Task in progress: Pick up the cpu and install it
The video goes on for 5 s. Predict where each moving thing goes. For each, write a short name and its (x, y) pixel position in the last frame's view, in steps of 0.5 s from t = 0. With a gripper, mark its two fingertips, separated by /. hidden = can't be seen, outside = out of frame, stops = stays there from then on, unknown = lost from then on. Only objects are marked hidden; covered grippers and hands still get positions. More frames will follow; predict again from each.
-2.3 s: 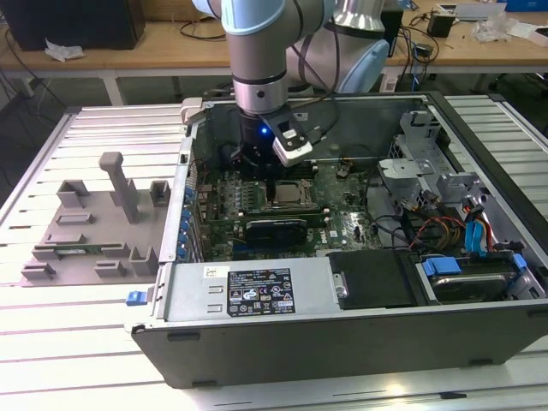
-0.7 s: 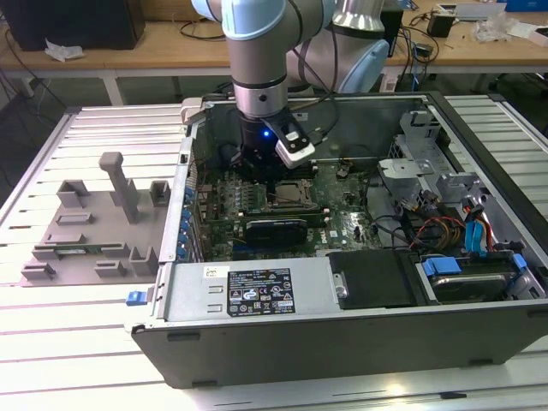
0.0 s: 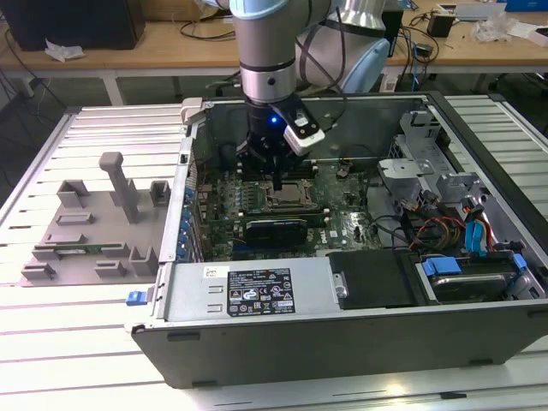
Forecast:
gripper: (278, 192)/(278, 192) (278, 184)/(278, 184) (279, 182)/(278, 182) (281, 182)/(281, 182) (288, 182)/(288, 182) stops

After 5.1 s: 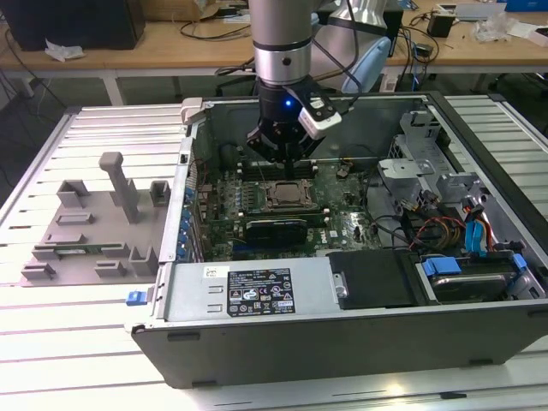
gripper: (289, 180)/(289, 180) (280, 180)/(280, 180) (270, 181)/(269, 181) (262, 181)/(262, 181) (257, 181)/(257, 181) (256, 179)/(256, 179) (254, 175)/(254, 175) (252, 172)/(252, 172) (251, 167)/(250, 167) stops

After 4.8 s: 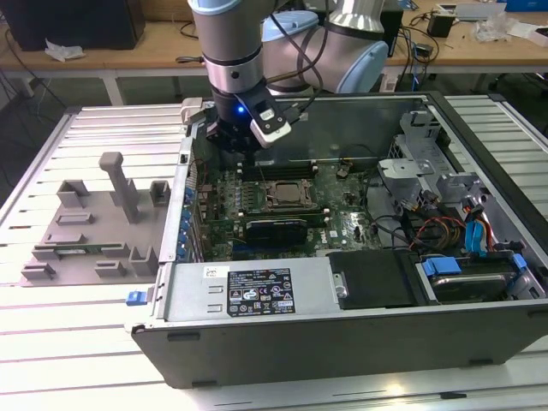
thin metal CPU socket lever: (262, 173) (267, 173) (272, 173) (277, 173) (282, 173) stops
gripper: (252, 165)/(252, 165) (259, 165)/(258, 165) (266, 164)/(266, 164) (268, 164)/(268, 165) (268, 165)/(268, 165) (269, 167)/(268, 167) (270, 171)/(269, 171) (272, 174)/(272, 174) (277, 174)/(277, 174) (281, 173)/(281, 173) (285, 171)/(285, 171)

